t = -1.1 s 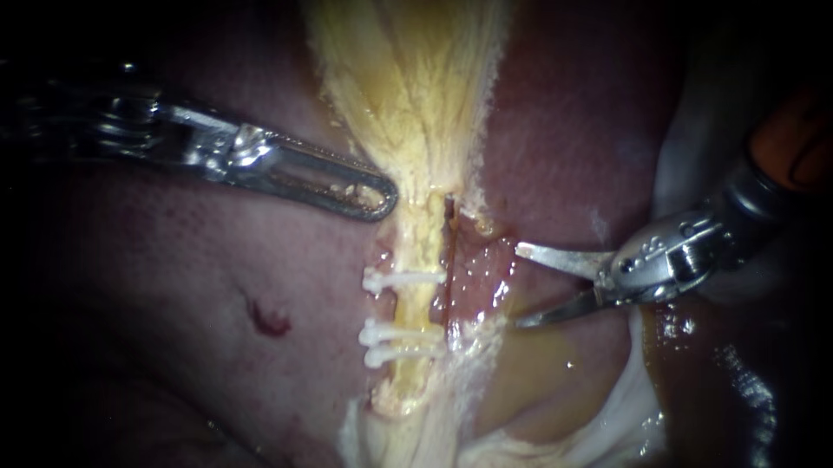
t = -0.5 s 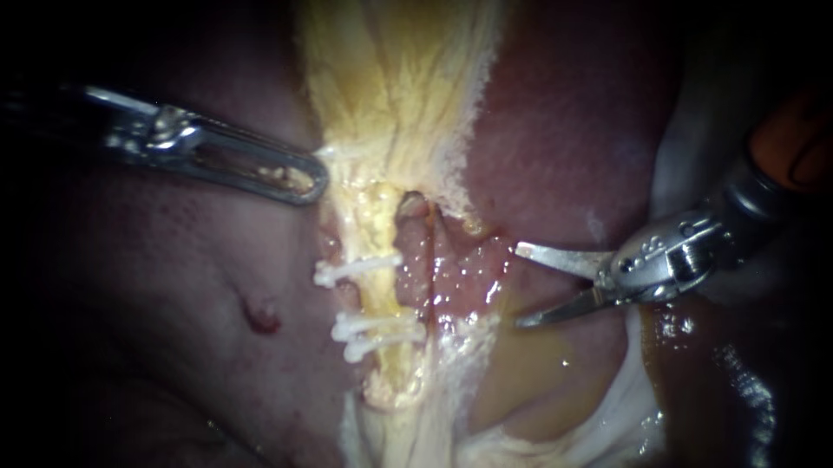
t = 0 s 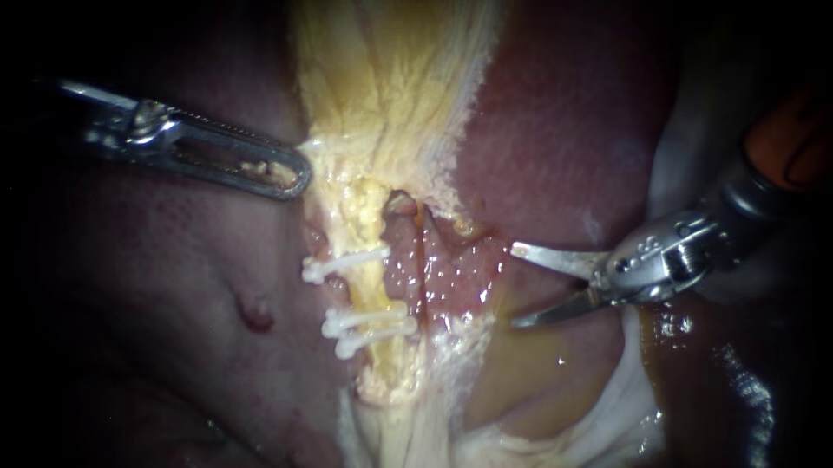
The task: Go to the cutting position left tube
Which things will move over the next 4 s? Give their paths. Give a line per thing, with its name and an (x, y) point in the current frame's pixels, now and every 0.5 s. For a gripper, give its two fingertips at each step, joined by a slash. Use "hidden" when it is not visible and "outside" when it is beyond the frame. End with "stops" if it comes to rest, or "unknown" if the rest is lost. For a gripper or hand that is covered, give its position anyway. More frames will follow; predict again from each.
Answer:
white surgical clip: (344, 264) (352, 270) (356, 272) (357, 272) (359, 272) (353, 275) (347, 279) (344, 283) (342, 286)
white surgical clip: (362, 319) (369, 323) (371, 325) (372, 326) (372, 326) (368, 329) (362, 333) (359, 338) (357, 342)
white surgical clip: (374, 337) (378, 341) (380, 342) (381, 342) (381, 342) (378, 344) (374, 348) (371, 353) (368, 356)
left gripper: (310, 172)/(308, 179) (321, 179)/(319, 186) (326, 181)/(324, 189) (326, 182)/(325, 190) (328, 182)/(327, 190) (332, 184)/(331, 191) stops
right gripper: (512, 248)/(509, 325) (442, 268)/(439, 346) (407, 271)/(408, 344) (399, 262)/(408, 326) (388, 270)/(396, 332) (362, 284)/(360, 348) (335, 293)/(332, 358) (311, 300)/(317, 366) (292, 306)/(305, 373)

